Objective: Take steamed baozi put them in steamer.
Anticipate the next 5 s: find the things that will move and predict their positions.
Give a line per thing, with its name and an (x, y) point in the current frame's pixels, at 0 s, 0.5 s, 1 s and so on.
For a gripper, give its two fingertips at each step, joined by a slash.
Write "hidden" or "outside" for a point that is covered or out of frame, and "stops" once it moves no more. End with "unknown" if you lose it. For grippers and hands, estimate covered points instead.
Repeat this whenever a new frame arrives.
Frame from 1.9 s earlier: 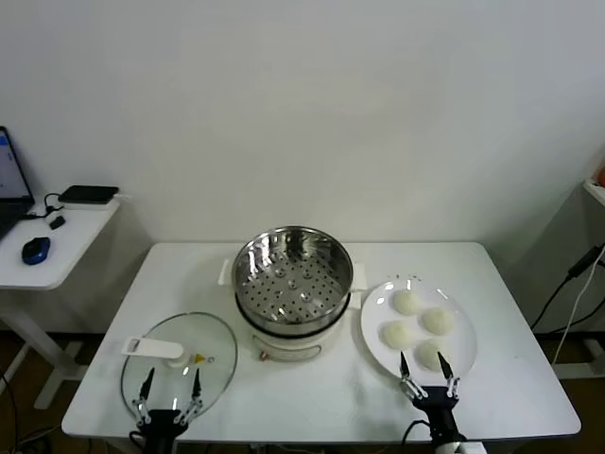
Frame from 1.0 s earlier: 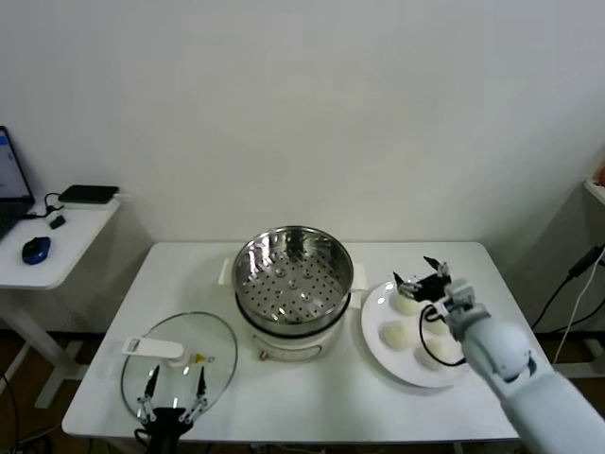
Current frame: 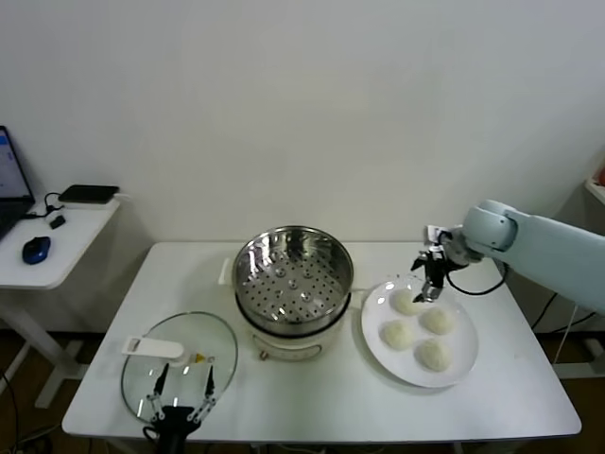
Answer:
white baozi: (406, 302) (406, 302) (406, 302) (405, 301) (403, 301) (392, 278) (381, 255) (356, 247) (323, 248) (297, 250) (297, 258)
robot's right gripper: (417, 271)/(418, 302) (420, 276)/(426, 306) (412, 283)/(419, 312) (409, 284)/(415, 309) (408, 288)/(414, 309) (410, 279)/(417, 299) (386, 239)/(398, 260) (334, 224)/(353, 242) (294, 228)/(317, 240) (286, 239)/(308, 247) (282, 242)/(307, 252)

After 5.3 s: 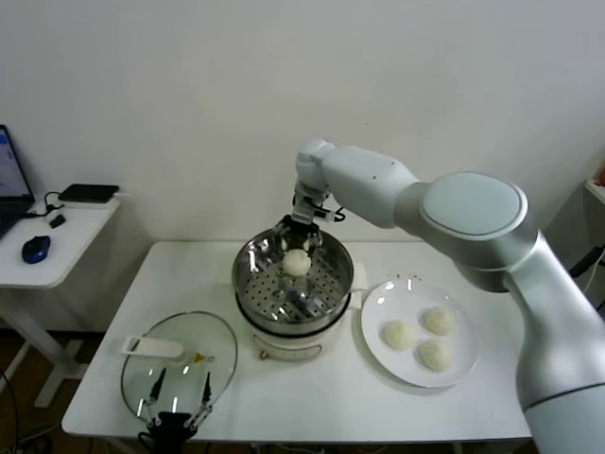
white baozi: (398, 335) (398, 335) (398, 335) (398, 335) (398, 335) (398, 334) (397, 332) (378, 303) (355, 267) (306, 261) (277, 270)
robot's right gripper: (278, 240)/(309, 252) (305, 219)/(334, 239) (380, 245)/(396, 275) (404, 289)/(417, 322) (402, 311)/(413, 344) (397, 317)/(407, 349) (399, 320)/(405, 341) (400, 296)/(407, 317) (364, 250)/(369, 274) (302, 245)/(305, 268) (275, 258)/(279, 279)

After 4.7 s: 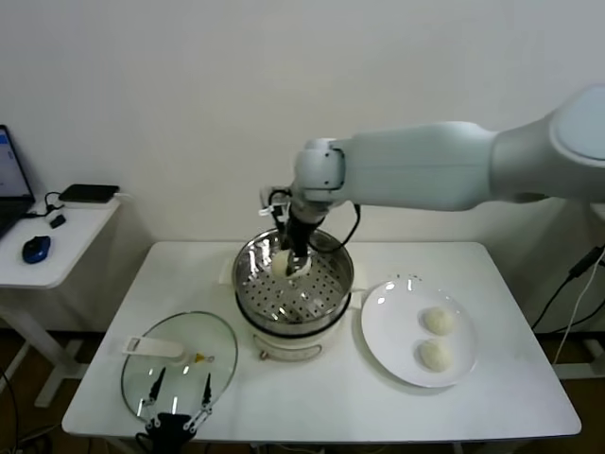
white baozi: (286, 264) (270, 274) (267, 280) stops
white baozi: (435, 355) (435, 355) (435, 355) (435, 355) (435, 355) (435, 354) (434, 353) (433, 352) (424, 333) (403, 286) (349, 278)
robot's right gripper: (286, 251)/(289, 273) (271, 260)/(273, 281) (267, 254)/(270, 285) (310, 234)/(315, 266) (416, 259)/(431, 292) (440, 312)/(455, 348) (434, 327)/(447, 361) (434, 333)/(447, 366) (433, 334)/(440, 352) (405, 274)/(419, 293) (340, 255)/(363, 271)

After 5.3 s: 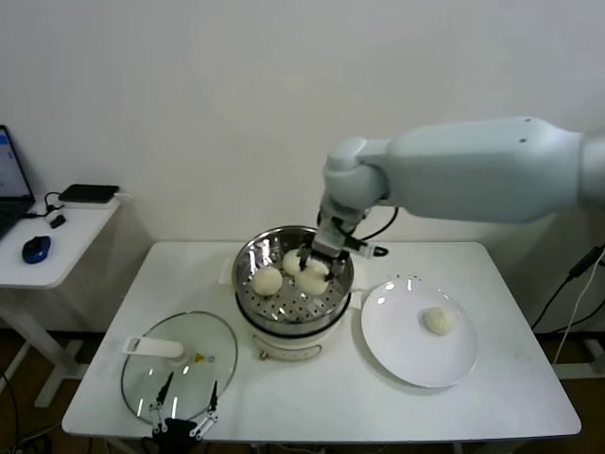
white baozi: (312, 278) (288, 299) stops
white baozi: (438, 321) (438, 321) (438, 321) (438, 321) (438, 321) (438, 321) (437, 321) (437, 311) (425, 284) (385, 251) (342, 254)
robot's right gripper: (303, 268)/(327, 279) (281, 289)/(303, 297) (275, 287)/(306, 300) (337, 245)/(367, 268) (423, 252)/(441, 282) (441, 287)/(455, 317) (439, 299)/(450, 329) (440, 307)/(447, 327) (430, 270)/(438, 291) (391, 230)/(397, 253) (336, 239)/(342, 263)

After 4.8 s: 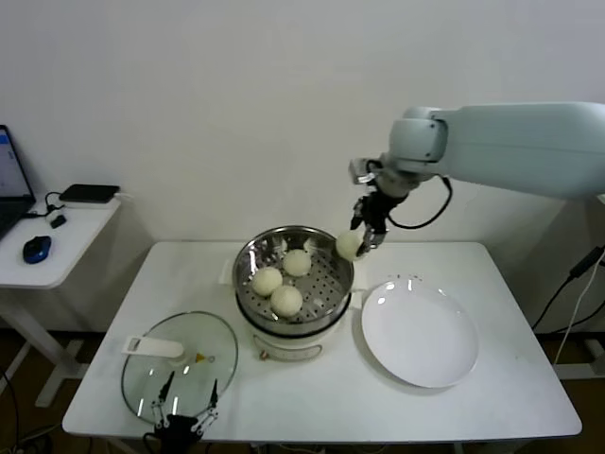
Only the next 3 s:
white baozi: (351, 245) (329, 268) (320, 277) (317, 281) stops
robot's right gripper: (354, 230)/(360, 254) (328, 254)/(333, 277) (321, 265)/(326, 290) (340, 243)/(346, 275) (365, 217)/(358, 252) (325, 199)/(300, 231) (405, 235)/(368, 244)

